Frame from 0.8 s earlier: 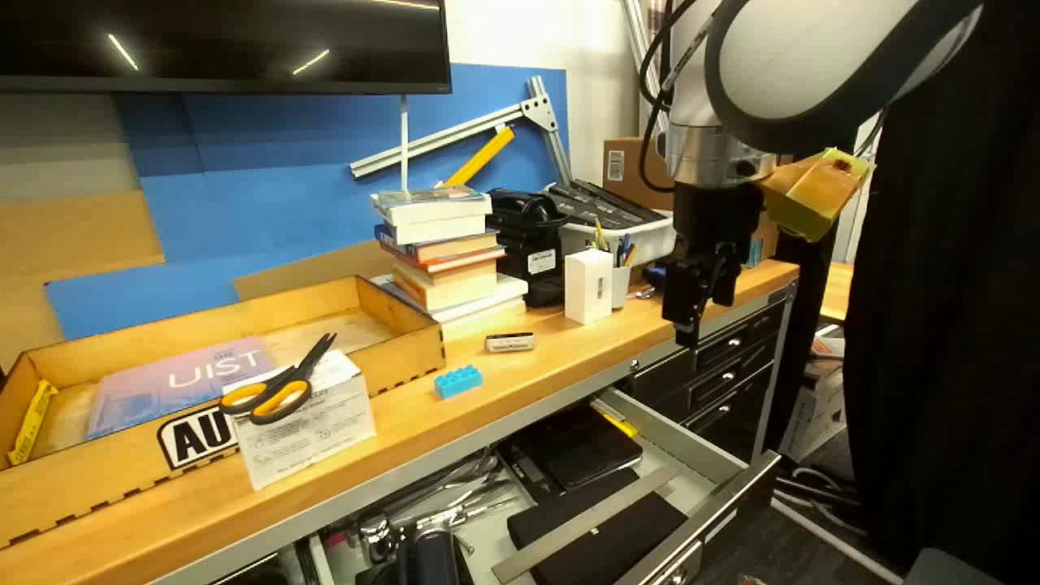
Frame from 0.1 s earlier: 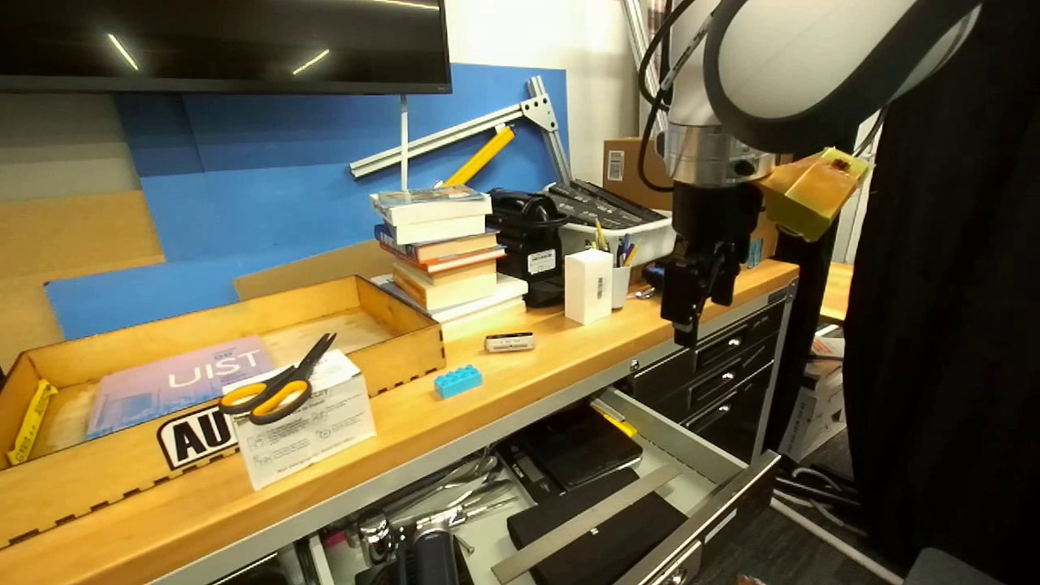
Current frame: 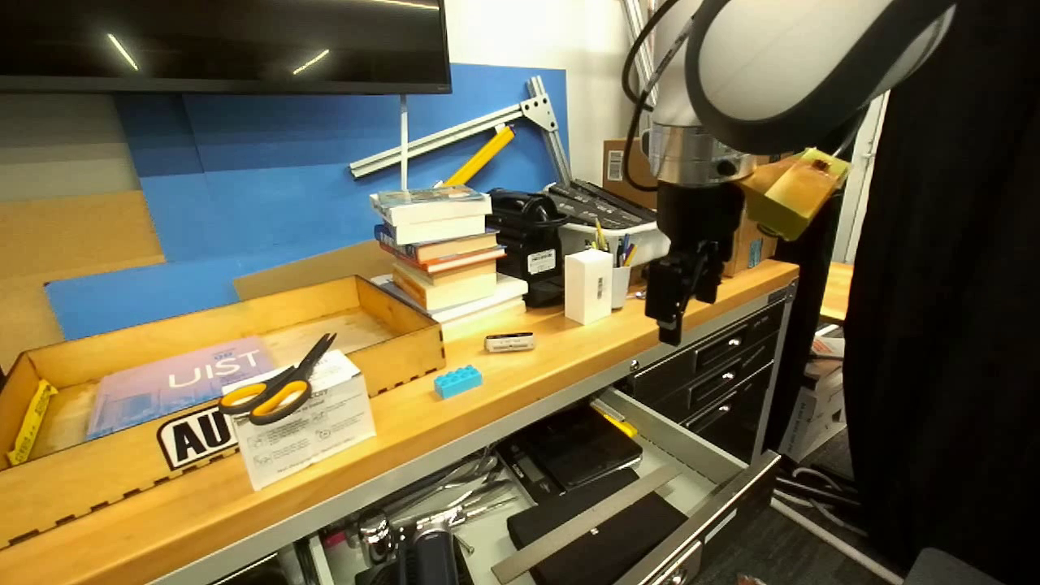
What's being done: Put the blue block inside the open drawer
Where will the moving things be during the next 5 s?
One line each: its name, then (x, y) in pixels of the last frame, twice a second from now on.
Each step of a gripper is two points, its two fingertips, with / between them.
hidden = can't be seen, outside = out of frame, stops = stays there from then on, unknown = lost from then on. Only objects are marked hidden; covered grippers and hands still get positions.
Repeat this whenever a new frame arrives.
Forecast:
blue toy block: (458, 382) (458, 382) (458, 382) (458, 382) (458, 382) (470, 385) (536, 401) (568, 490) stops
gripper: (705, 301)/(673, 341) (573, 292)/(537, 328) (493, 341)/(454, 375) (482, 375)/(439, 408) (475, 368)/(432, 395) (483, 372)/(449, 395) (545, 387)/(513, 415) (584, 450)/(547, 490) (629, 444)/(591, 488) (738, 474)/(701, 521) (760, 479)/(720, 525)

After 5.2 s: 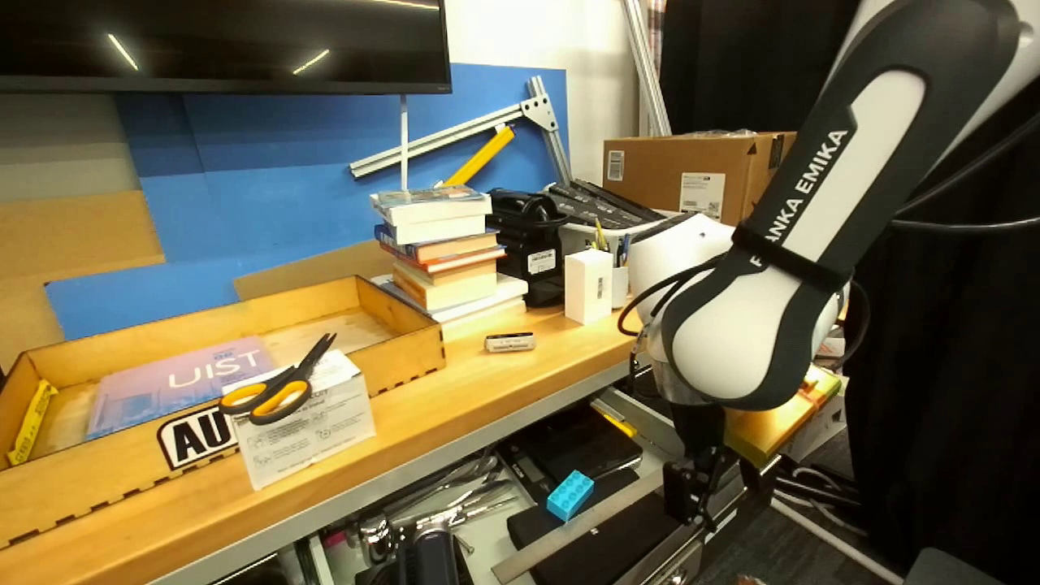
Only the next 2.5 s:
blue toy block: (570, 496) (572, 497) (561, 487) (548, 475) (512, 440) hidden
black metal tool drawer: (549, 514) (551, 515) (539, 511) (526, 506) (491, 492) (460, 479)
gripper: (751, 489)/(709, 534) (757, 510)/(717, 557) (754, 505)/(715, 551) (714, 489)/(671, 533) (637, 454)/(598, 498) (560, 425)/(520, 463)

